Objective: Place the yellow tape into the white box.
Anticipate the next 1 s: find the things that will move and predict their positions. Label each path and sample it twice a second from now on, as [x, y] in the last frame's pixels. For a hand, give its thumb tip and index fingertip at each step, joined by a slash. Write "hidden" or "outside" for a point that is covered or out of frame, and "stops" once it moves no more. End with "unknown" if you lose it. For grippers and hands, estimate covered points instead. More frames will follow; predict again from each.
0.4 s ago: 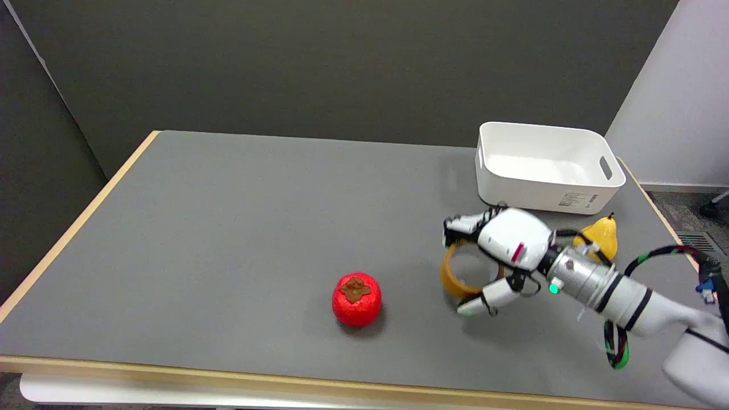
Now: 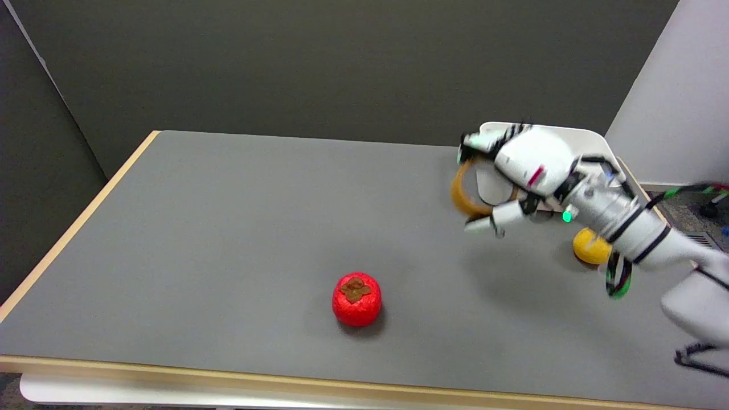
yellow tape roll: [484, 187] [527, 108] [554, 122]
white robot hand: [466, 228]/[459, 158] [502, 146]/[513, 77] [529, 149]/[549, 99]

